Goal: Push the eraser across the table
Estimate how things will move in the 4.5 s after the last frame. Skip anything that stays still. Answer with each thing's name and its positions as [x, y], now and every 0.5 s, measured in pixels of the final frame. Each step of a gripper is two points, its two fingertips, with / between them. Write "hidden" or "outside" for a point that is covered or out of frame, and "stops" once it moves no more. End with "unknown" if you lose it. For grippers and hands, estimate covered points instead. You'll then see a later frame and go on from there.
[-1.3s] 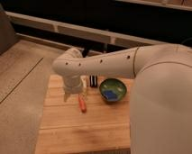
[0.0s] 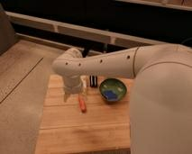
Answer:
robot's right gripper: [67, 101]/[86, 99] [68, 101]/[85, 100] [75, 101]/[78, 100] [76, 97]/[78, 96] [80, 95]/[82, 95] [84, 94]/[85, 93] [92, 90]/[93, 90] [90, 90]/[91, 90] [93, 91]/[94, 90] [96, 90]/[97, 90]

